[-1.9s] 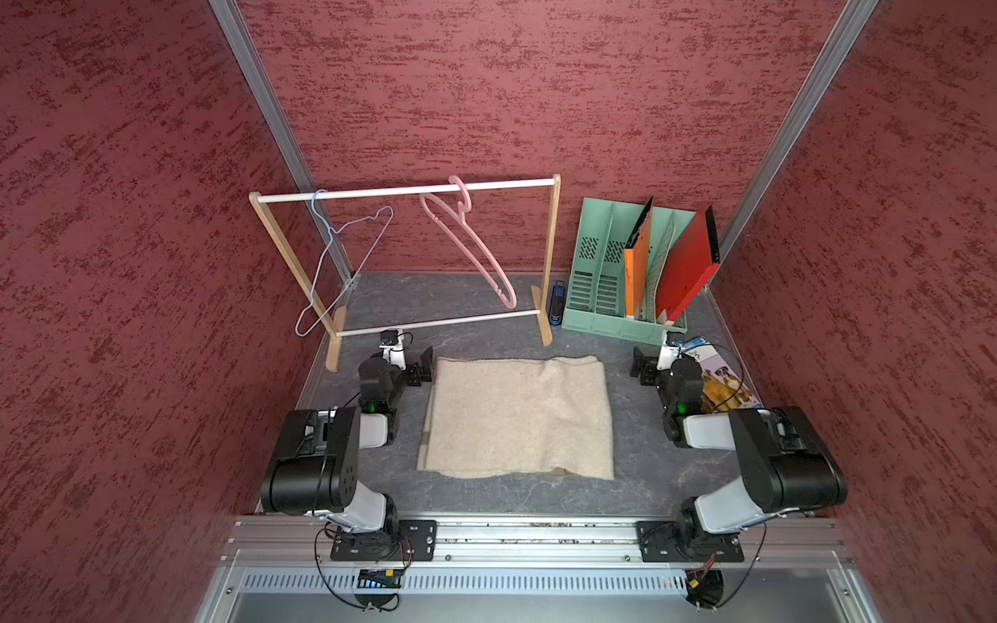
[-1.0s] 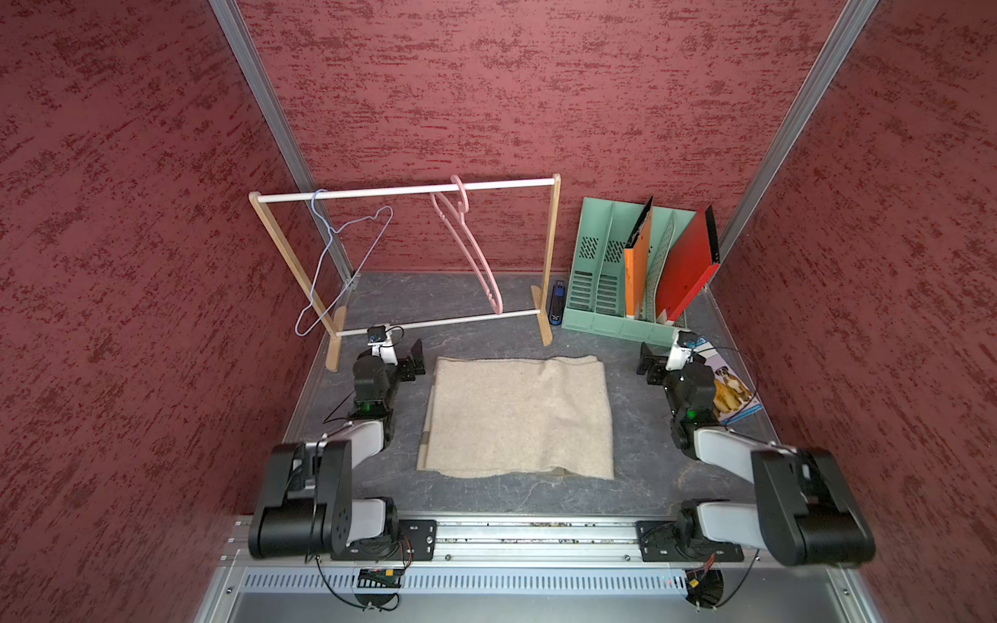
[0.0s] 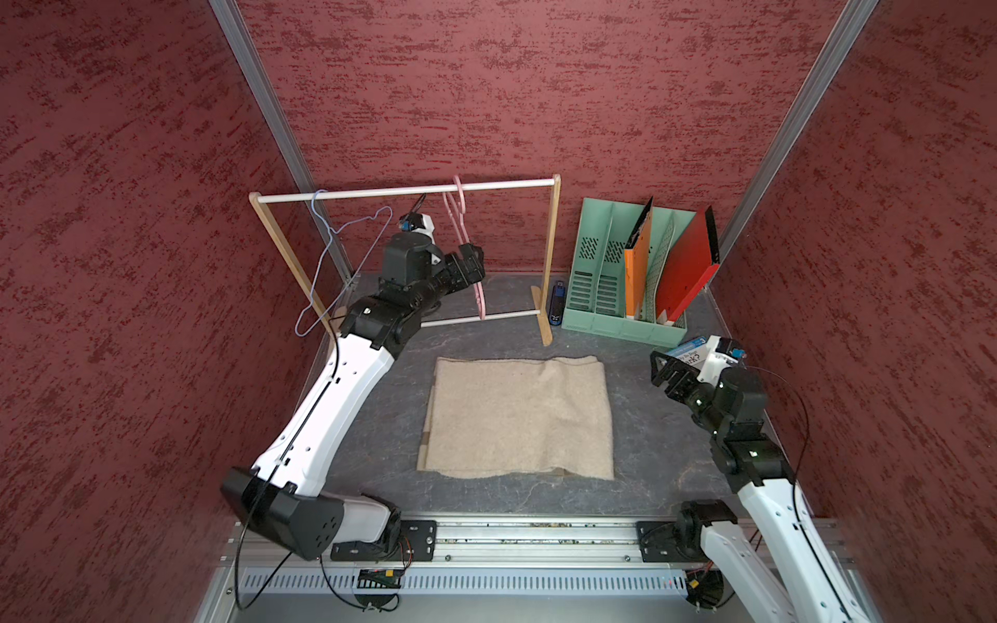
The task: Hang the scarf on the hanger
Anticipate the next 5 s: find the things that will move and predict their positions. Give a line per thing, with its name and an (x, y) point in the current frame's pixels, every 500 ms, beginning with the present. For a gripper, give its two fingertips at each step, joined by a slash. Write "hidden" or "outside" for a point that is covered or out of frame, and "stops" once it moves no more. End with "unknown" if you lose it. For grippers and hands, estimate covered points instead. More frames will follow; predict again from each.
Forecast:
pink plastic hanger: (466, 248) (468, 248) (469, 243) (467, 240) (461, 241) (455, 240) (450, 245) (455, 279) (477, 346) (494, 394) (503, 402)
robot's left gripper: (443, 265)/(481, 251) (456, 245)/(493, 238) (454, 242)/(480, 240) (456, 246)/(472, 245) (459, 247)/(462, 247) (455, 243)/(458, 243) (448, 251)/(451, 252) (454, 289)/(457, 289) (471, 375)/(473, 375) (494, 416)/(496, 416) (504, 418)/(507, 418)
robot's right gripper: (651, 355)/(682, 369) (649, 361)/(679, 376) (650, 360)/(680, 377) (650, 361)/(680, 378) (650, 361)/(678, 379) (650, 360)/(678, 378) (648, 364)/(677, 382) (636, 374)/(665, 390) (617, 385)/(640, 400) (608, 405)/(626, 421) (602, 408)/(616, 422)

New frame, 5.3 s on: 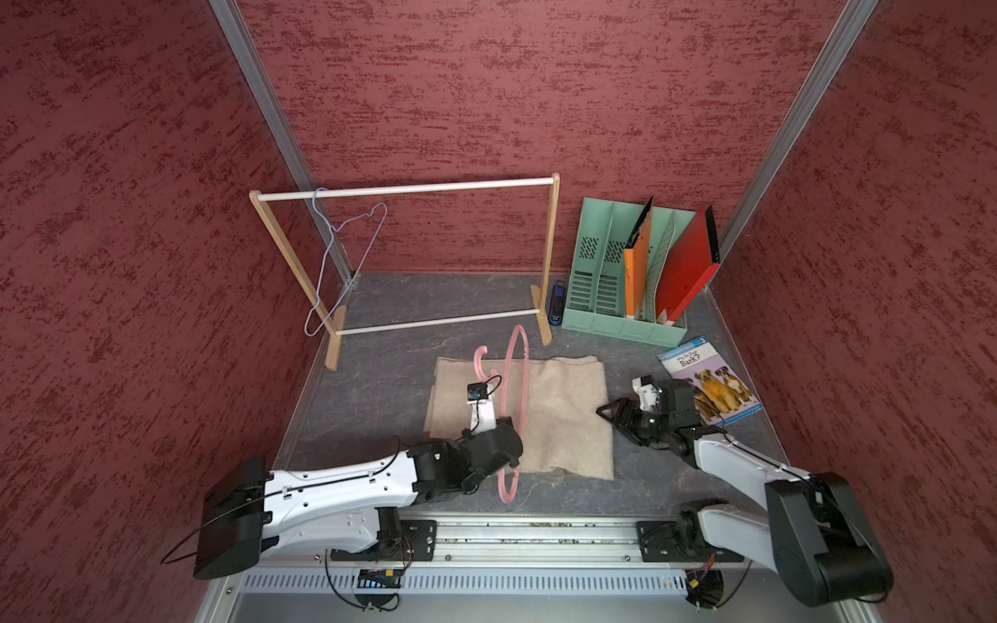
beige scarf: (517, 417) (517, 417) (517, 417) (517, 417) (517, 417) (515, 417) (510, 415) (506, 414) (494, 414) stops
robot's right gripper: (596, 411)/(609, 423) (594, 414)/(607, 424) (596, 417)/(608, 426) (594, 419)/(603, 426) (591, 413)/(600, 419) (592, 417)/(602, 423) (592, 421)/(595, 423) (556, 416)/(557, 417) (516, 409)/(517, 410) (493, 406)/(493, 406) (517, 396)/(526, 401)

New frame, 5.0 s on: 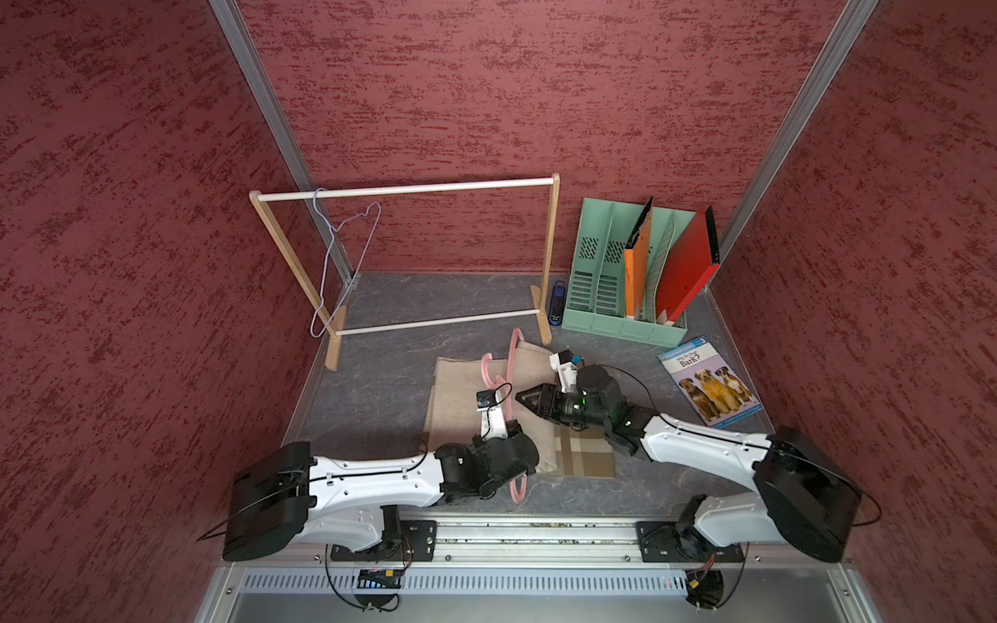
pink plastic hanger: (509, 408) (513, 410) (514, 410) (514, 410) (516, 410) (525, 405) stops
robot's left gripper: (514, 424)/(516, 423) (514, 425)/(517, 425) (517, 424)/(519, 424) (517, 425)/(519, 425) (509, 418)/(531, 419) (493, 415)/(523, 423) (469, 400)/(495, 397) (491, 408)/(513, 403) (502, 406)/(521, 401) (511, 402)/(523, 399) (514, 393)/(514, 393)
robot's right gripper: (517, 396)/(525, 401) (531, 380)/(542, 390) (513, 365)/(519, 382) (507, 366)/(509, 373) (510, 365)/(511, 369) (521, 362)/(522, 366) stops

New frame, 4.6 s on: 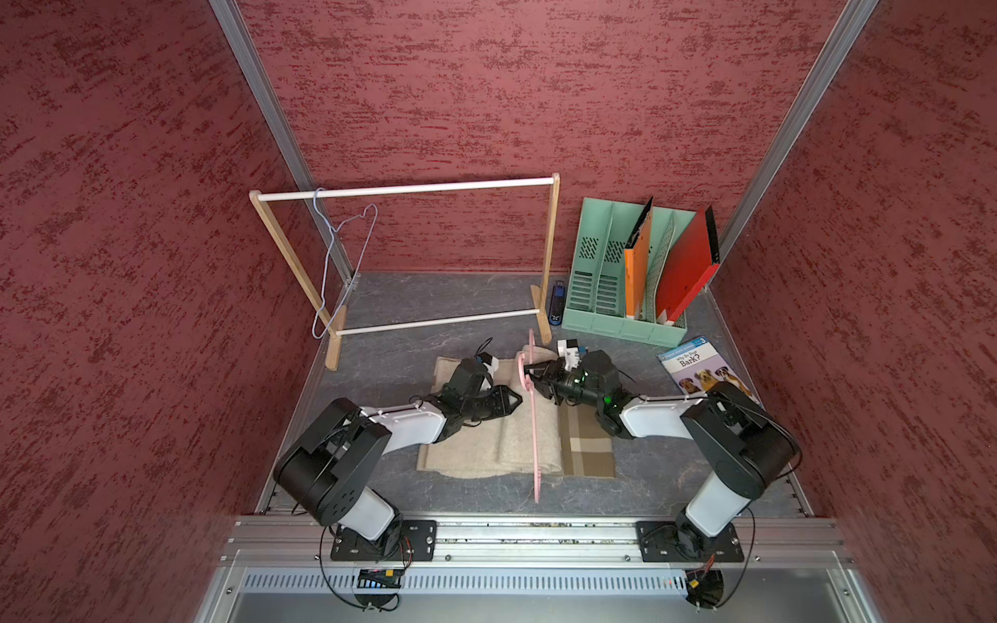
pink plastic hanger: (533, 407) (531, 407) (512, 403) (500, 402) (502, 403) (505, 402) (506, 402) stops
beige scarf: (492, 414) (491, 414) (481, 413) (473, 413) stops
robot's left gripper: (513, 403)/(522, 400) (510, 391)/(511, 391) (465, 391)/(466, 390) (442, 398)/(443, 398) (432, 395)/(433, 394) (427, 400)/(435, 395) (430, 384)/(454, 376) (486, 423)/(506, 424) (508, 422)/(519, 422) stops
robot's right gripper: (523, 367)/(524, 371) (521, 367)/(523, 371) (494, 365)/(496, 369) (492, 361)/(493, 365) (493, 362)/(495, 366) (499, 361)/(500, 364) (499, 361)/(500, 365) (501, 361)/(501, 365) (503, 362)/(503, 366) (504, 361)/(505, 365) (518, 357)/(520, 366)

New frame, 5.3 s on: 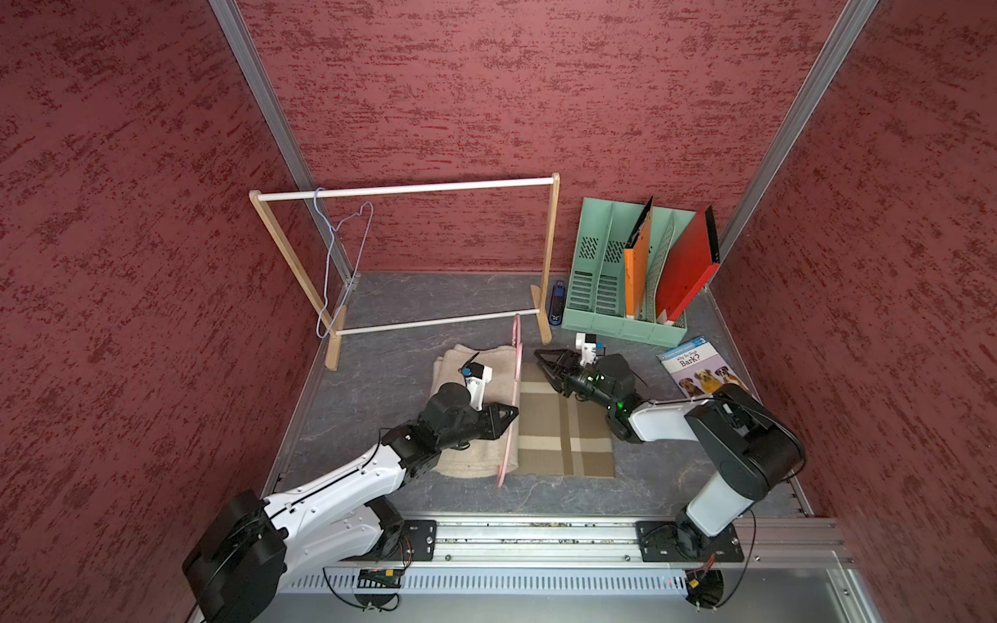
pink plastic hanger: (514, 396) (515, 358) (517, 320) (515, 297) (508, 294) (488, 307) (481, 293) (477, 258) (475, 236) stops
beige scarf: (474, 411) (501, 387) (527, 363) (538, 348) (525, 344) (491, 357) (492, 347) (485, 315) (485, 292) (490, 290) (478, 286)
robot's left gripper: (514, 412)/(518, 412) (510, 372)/(514, 371) (507, 323)/(511, 321) (509, 292)/(512, 291) (502, 297)/(505, 297) (483, 311)/(486, 312) (477, 295)/(480, 296) (473, 258)/(476, 258) (472, 230)/(475, 230) (478, 241)/(481, 241) (465, 255)/(487, 254)
robot's right gripper: (537, 350)/(539, 361) (568, 348)/(572, 359) (591, 346)/(597, 358) (600, 347)/(607, 360) (605, 344)/(611, 357) (605, 346)/(611, 359) (605, 347)/(612, 360) (605, 347)/(612, 360) (611, 347)/(619, 361) (612, 348)/(621, 361) (614, 349)/(627, 365)

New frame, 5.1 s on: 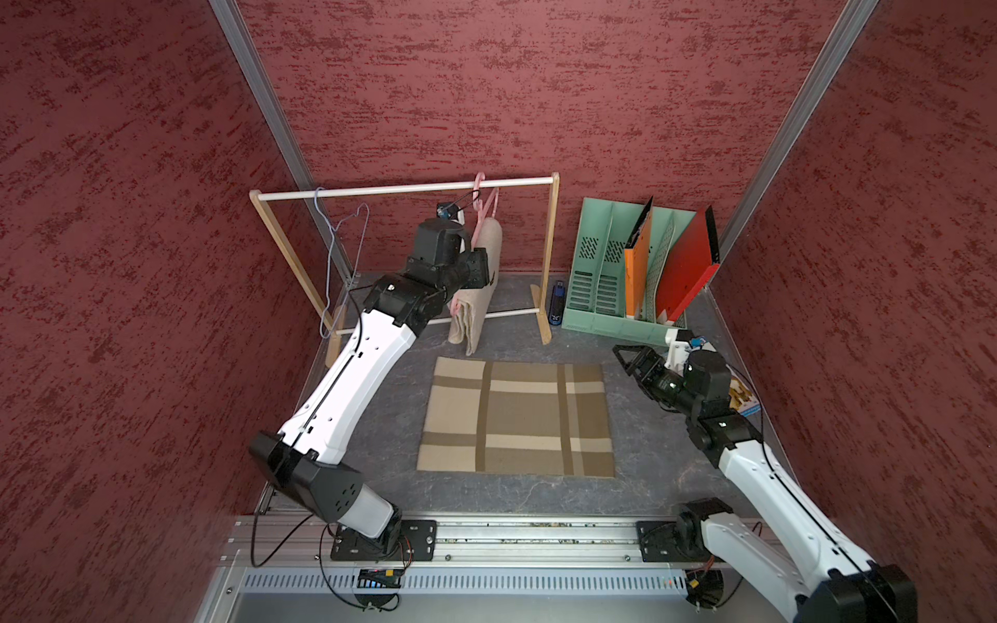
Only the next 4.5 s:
light blue wire hanger: (341, 259) (341, 259) (341, 259) (341, 259) (337, 259) (336, 256) (360, 293) (404, 335) (456, 357) (511, 375)
robot's left gripper: (458, 257)/(485, 257) (372, 282)/(411, 275) (309, 260)/(351, 249) (310, 264)/(340, 255) (332, 258)/(334, 257) (333, 253)/(334, 253) (355, 301)/(356, 301) (399, 346)/(400, 346) (483, 368)/(484, 369) (517, 380)/(518, 380)
robot's right gripper: (615, 348)/(629, 365) (618, 358)/(635, 374) (620, 361)/(639, 375) (615, 360)/(637, 374) (613, 357)/(635, 372) (613, 355)/(634, 370) (612, 363)/(634, 377) (605, 386)/(629, 402) (604, 399)/(628, 416) (603, 408)/(624, 423)

